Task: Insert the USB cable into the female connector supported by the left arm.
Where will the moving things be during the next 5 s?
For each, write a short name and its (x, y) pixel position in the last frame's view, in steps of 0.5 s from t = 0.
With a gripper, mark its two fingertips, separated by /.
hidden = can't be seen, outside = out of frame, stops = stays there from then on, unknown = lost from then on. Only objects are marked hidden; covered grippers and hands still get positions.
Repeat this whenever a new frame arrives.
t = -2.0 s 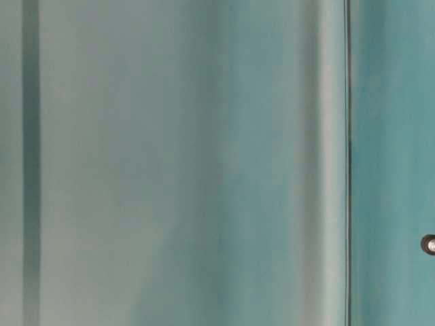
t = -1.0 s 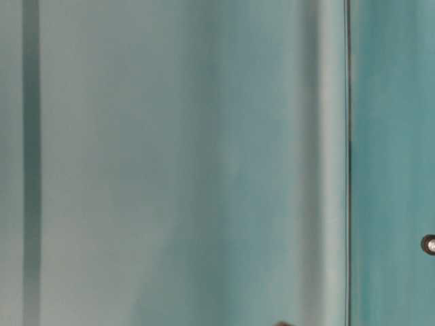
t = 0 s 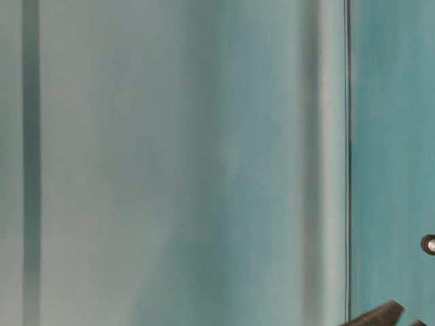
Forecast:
left gripper: (398, 306)/(423, 325) (415, 319)/(434, 325) outside outside outside outside outside outside outside outside outside

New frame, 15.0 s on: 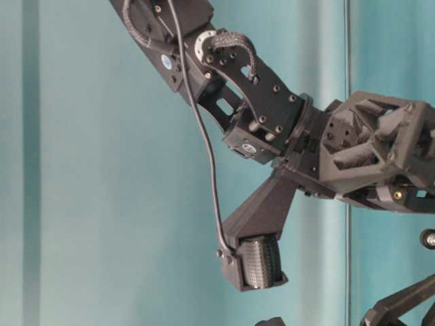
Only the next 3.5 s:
black vise with silver screw: (429, 239) (429, 238) (430, 237) (430, 236) (431, 233) (431, 228) stops
right gripper: outside outside outside outside outside (379, 102)/(415, 98) (362, 61)/(386, 52) (344, 18)/(355, 3)

